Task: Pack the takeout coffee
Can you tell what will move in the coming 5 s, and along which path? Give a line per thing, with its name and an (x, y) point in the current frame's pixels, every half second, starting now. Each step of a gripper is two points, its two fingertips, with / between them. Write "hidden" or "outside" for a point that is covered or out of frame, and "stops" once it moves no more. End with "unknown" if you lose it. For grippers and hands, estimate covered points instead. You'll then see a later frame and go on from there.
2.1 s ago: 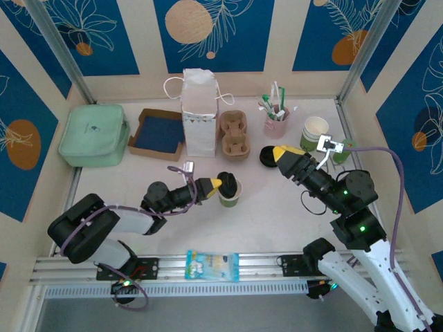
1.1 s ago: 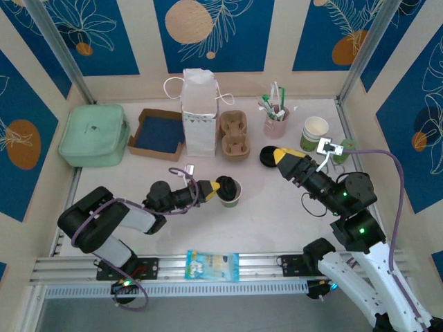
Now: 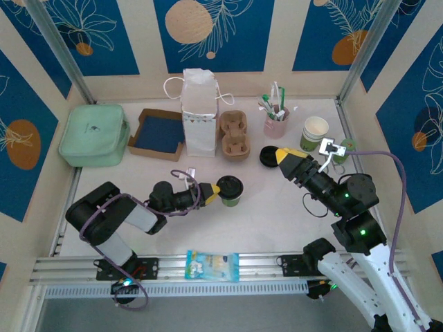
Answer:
robot's left gripper: (218, 191)/(218, 188) (218, 192)/(219, 189) (219, 191)/(220, 188) (219, 192)/(220, 188) (220, 192)/(221, 188) (217, 190)/(219, 184) (212, 179)/(217, 175) (209, 188)/(218, 185) (213, 189)/(223, 186) stops
robot's right gripper: (278, 149)/(284, 148) (278, 149)/(285, 148) (280, 149)/(286, 149) (280, 151)/(287, 151) (273, 153)/(284, 156) (257, 165)/(278, 172) (255, 172)/(278, 178) (244, 177)/(267, 182) (243, 183)/(264, 187) (241, 184)/(262, 187) (241, 184)/(261, 188)

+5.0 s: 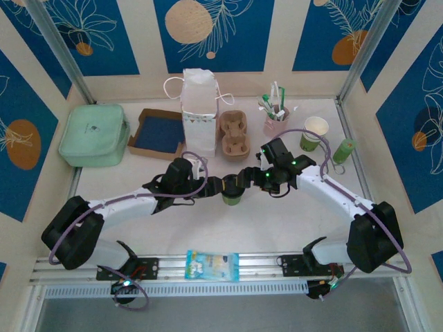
robot's left gripper: (214, 188)/(224, 186) (214, 187)/(224, 186) (215, 186)/(224, 185) (216, 185)/(225, 184) (217, 183)/(225, 182) (217, 181)/(226, 180) stops
robot's right gripper: (241, 184)/(261, 188) (240, 185)/(258, 188) (240, 185)/(255, 188) (240, 185)/(253, 189) (239, 185)/(252, 189) (241, 184)/(253, 188) (241, 184)/(253, 187) (241, 184)/(252, 187) (242, 183)/(251, 186) stops

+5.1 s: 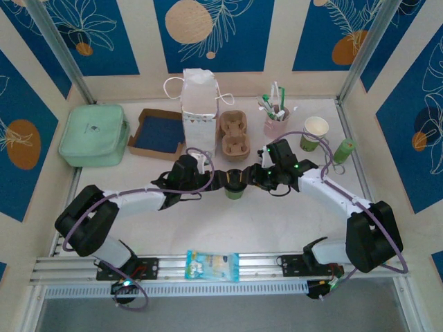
black cup lid: (235, 180) (236, 179) (238, 178) (242, 178) stops
robot's left gripper: (220, 180)/(228, 179) (220, 180)/(229, 179) (223, 178)/(231, 177) (228, 178)/(236, 177) (226, 178)/(237, 177) (223, 175)/(238, 173) (206, 165)/(221, 163) (186, 179)/(201, 176) (181, 181)/(197, 177) stops
robot's right gripper: (244, 180)/(252, 183) (246, 178)/(255, 181) (247, 177)/(256, 180) (252, 177)/(261, 179) (253, 178)/(265, 181) (249, 173)/(267, 176) (244, 174)/(265, 172) (238, 179)/(259, 174) stops

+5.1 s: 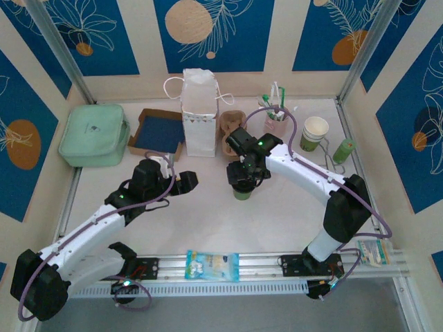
black cup lid: (244, 181) (244, 181) (244, 181) (246, 179) (264, 175) (292, 171) (316, 172) (323, 172) stops
green paper coffee cup: (243, 186) (243, 186) (243, 186) (245, 185) (263, 181) (290, 177) (314, 178) (321, 178) stops
robot's right gripper: (237, 179)/(258, 175) (235, 179)/(257, 176) (236, 182)/(256, 178) (237, 181)/(255, 179) (256, 175)/(273, 175) (287, 169)/(304, 172) (310, 169)/(327, 176) (319, 169)/(335, 177) (318, 168)/(336, 177) (314, 167)/(338, 179) (292, 149)/(321, 154)

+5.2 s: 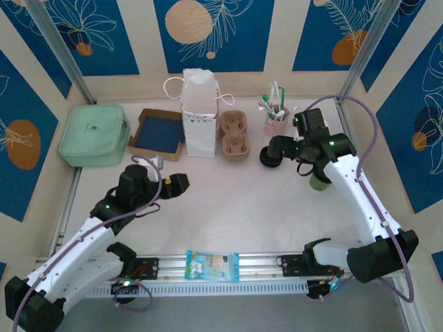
robot's left gripper: (171, 181)/(187, 178) (168, 182)/(185, 179) (169, 192)/(185, 188) stops
robot's right gripper: (276, 149)/(303, 153) (258, 144)/(279, 152) (251, 148)/(267, 157) (245, 145)/(256, 151) (243, 143)/(253, 148) (244, 143)/(253, 148) (242, 146)/(248, 149) (247, 142)/(247, 143) (249, 143)/(249, 143) (253, 149)/(253, 149) (251, 150)/(254, 151)

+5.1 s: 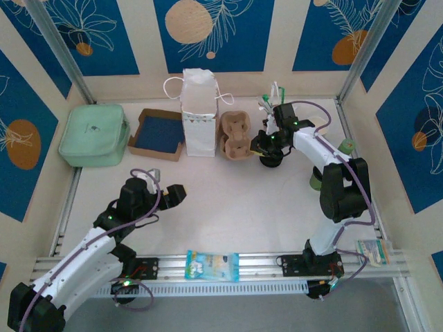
robot's left gripper: (169, 194)/(184, 189) (169, 194)/(184, 189) (169, 194)/(184, 189) (168, 192)/(184, 188) (167, 191)/(182, 186) (162, 190)/(179, 186) (162, 191)/(179, 187) (161, 190)/(178, 186) (161, 190)/(178, 186) (161, 190)/(178, 186) (159, 186)/(177, 182)
robot's right gripper: (252, 150)/(254, 151) (250, 143)/(252, 144) (249, 145)/(254, 147) (249, 145)/(256, 147) (244, 129)/(257, 130) (236, 130)/(249, 130) (234, 132)/(246, 132) (234, 131)/(245, 131) (234, 133)/(244, 133) (236, 134)/(243, 134) (239, 132)/(246, 132)

